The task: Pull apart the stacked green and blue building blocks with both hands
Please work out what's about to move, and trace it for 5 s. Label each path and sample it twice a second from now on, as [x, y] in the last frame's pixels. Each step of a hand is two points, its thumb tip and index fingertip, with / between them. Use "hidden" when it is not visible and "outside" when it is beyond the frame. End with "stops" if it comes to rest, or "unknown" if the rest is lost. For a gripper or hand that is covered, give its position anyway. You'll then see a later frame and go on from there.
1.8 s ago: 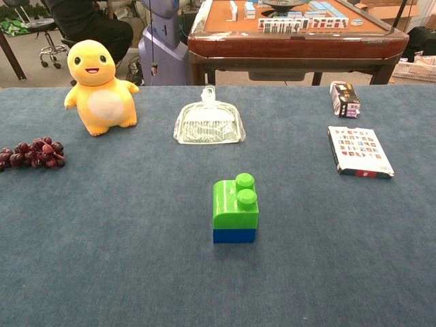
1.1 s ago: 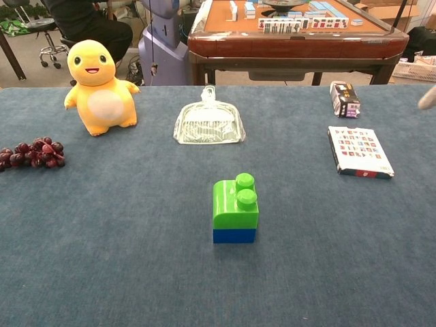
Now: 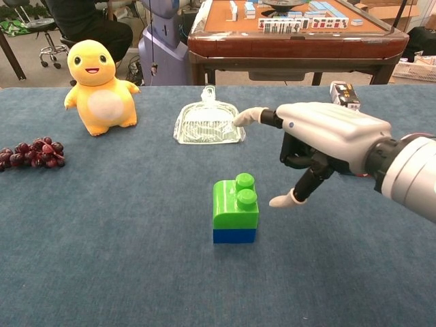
green building block: [235, 203] [235, 203] [235, 203] [236, 199] [239, 195] [241, 193] [241, 193] [241, 193] [241, 193] [241, 193] [244, 196]
right robot hand: [270, 204]/[234, 123] [253, 217]/[215, 127] [247, 218]/[211, 130] [248, 215]/[216, 130] [256, 209]/[226, 130] [272, 195]/[243, 139] [273, 196]/[240, 146] [271, 198]/[237, 152] [266, 201]/[233, 159] [263, 206]/[232, 167] [264, 211]/[235, 174]

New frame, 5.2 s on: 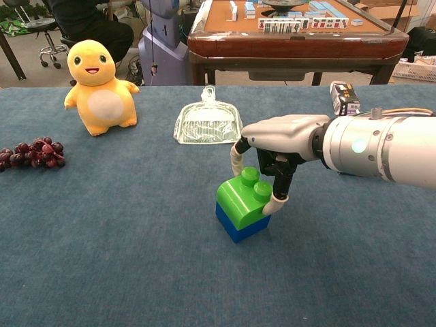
green building block: [246, 198] [272, 155] [314, 76] [319, 19] [271, 0] [230, 0] [210, 0] [198, 0] [188, 0] [181, 4] [180, 3]
blue building block: [243, 215] [266, 174] [301, 102] [301, 50] [253, 27] [212, 22] [192, 25] [181, 26] [172, 29] [165, 33] [164, 32]
left robot hand: outside outside [22, 39]/[17, 0] [47, 43]/[51, 0] [102, 33]/[109, 0] [125, 38]/[129, 0] [136, 26]/[140, 0] [144, 29]/[149, 0] [159, 34]/[161, 0] [163, 33]/[161, 0] [163, 31]/[161, 1]
right robot hand: [264, 213]/[238, 176] [290, 172]/[266, 134] [333, 97]/[309, 54] [339, 39]/[315, 6] [291, 12]/[269, 0] [247, 5]/[228, 0] [225, 9]/[208, 0] [211, 10]/[196, 0] [200, 15]/[187, 0] [191, 18]/[179, 0] [192, 14]/[179, 0]

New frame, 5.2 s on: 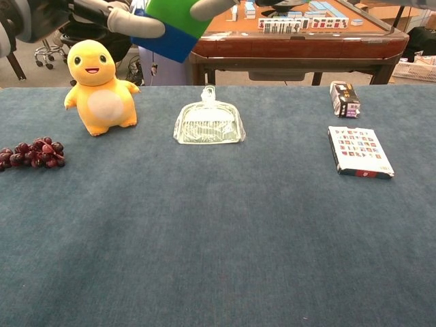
green building block: [180, 3] [181, 0] [188, 0] [214, 5] [255, 31] [284, 100] [284, 131] [272, 146] [261, 156] stops
blue building block: [164, 32] [168, 31] [166, 35] [164, 50] [166, 79] [174, 115] [220, 180] [252, 217] [273, 239] stops
left robot hand: [163, 30]/[161, 2] [163, 33]/[162, 3] [162, 41]/[161, 4] [162, 60]/[163, 16] [165, 95]/[171, 47] [172, 132]/[184, 90] [168, 134]/[183, 88] [98, 122]/[112, 78] [29, 111]/[42, 70] outside outside
right robot hand: [192, 12]/[178, 0] [193, 7]/[180, 0] [200, 3]/[188, 0] [226, 10]/[216, 0] [264, 46]/[258, 14] [296, 117]/[287, 79] [310, 125]/[297, 74] [373, 127]/[361, 83] [433, 129]/[423, 95] outside outside

